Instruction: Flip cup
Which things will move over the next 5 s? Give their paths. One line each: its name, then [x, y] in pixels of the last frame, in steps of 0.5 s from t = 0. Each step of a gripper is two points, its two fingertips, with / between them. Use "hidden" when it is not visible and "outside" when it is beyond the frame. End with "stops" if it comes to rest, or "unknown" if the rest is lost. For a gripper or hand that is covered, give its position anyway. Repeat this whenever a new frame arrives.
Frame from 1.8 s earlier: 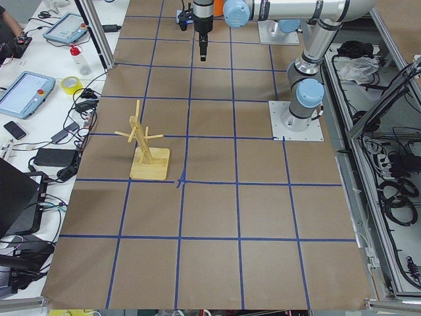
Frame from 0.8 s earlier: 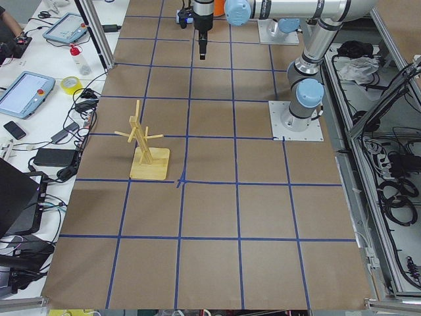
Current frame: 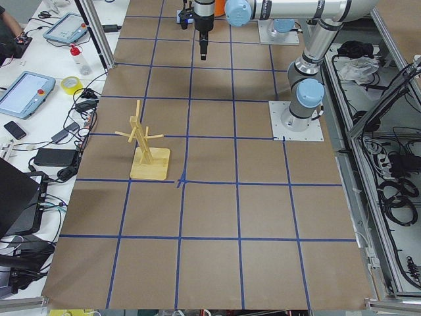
light blue cup: [183, 16] [183, 16] [183, 16] [183, 16] [183, 16] [181, 15] [179, 15] [177, 16] [181, 33] [184, 46] [185, 53]
robot's left gripper: [203, 61]/[203, 48] [203, 61]/[203, 49] [203, 61]/[203, 49] [203, 61]/[203, 49] [204, 62]/[204, 50] [205, 62]/[204, 50] [201, 61]/[201, 48] [197, 60]/[197, 48] [196, 64]/[196, 51] stops
robot's right gripper: [185, 5]/outside [182, 11]/[183, 2] [180, 17]/[181, 9] [181, 23]/[181, 14] [179, 25]/[180, 16] [180, 25]/[181, 18] [178, 18]/[178, 10] [178, 29]/[174, 21] [186, 47]/[178, 40] [190, 59]/[179, 53] [191, 68]/[179, 64]

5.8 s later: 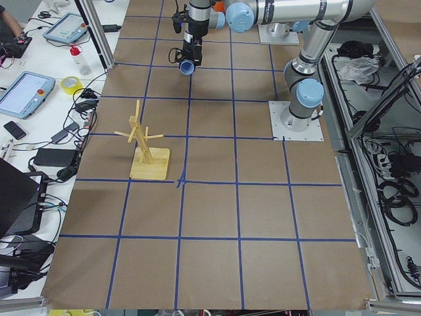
robot's left gripper: [196, 66]/[195, 53] [196, 66]/[196, 53] [197, 67]/[196, 54] [197, 67]/[196, 54] [197, 69]/[196, 56] [196, 72]/[196, 57] [188, 72]/[188, 56] [187, 74]/[186, 58] [187, 76]/[187, 60] [188, 74]/[186, 63] [180, 65]/[180, 63]
robot's right gripper: [194, 73]/[181, 71] [195, 75]/[183, 73] [196, 75]/[181, 73] [195, 72]/[180, 70] [193, 58]/[178, 54] [190, 41]/[177, 34] [196, 14]/[189, 6] outside outside outside outside

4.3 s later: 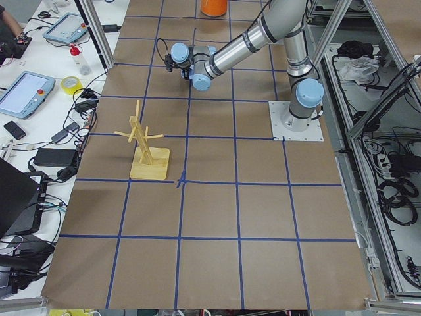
light blue cup: [188, 69] [184, 69] [177, 70] [167, 72] [161, 87] [155, 102] [157, 105] [159, 107] stops
robot's left gripper: [188, 76]/[186, 61] [184, 69]/[183, 64] [177, 65]/[177, 63] [166, 67]/[166, 66] [157, 84]/[157, 83] [155, 95]/[155, 94] [157, 99]/[157, 98] [157, 100]/[159, 94] [163, 89]/[166, 76] [182, 70]/[183, 57] [203, 56]/[203, 42]

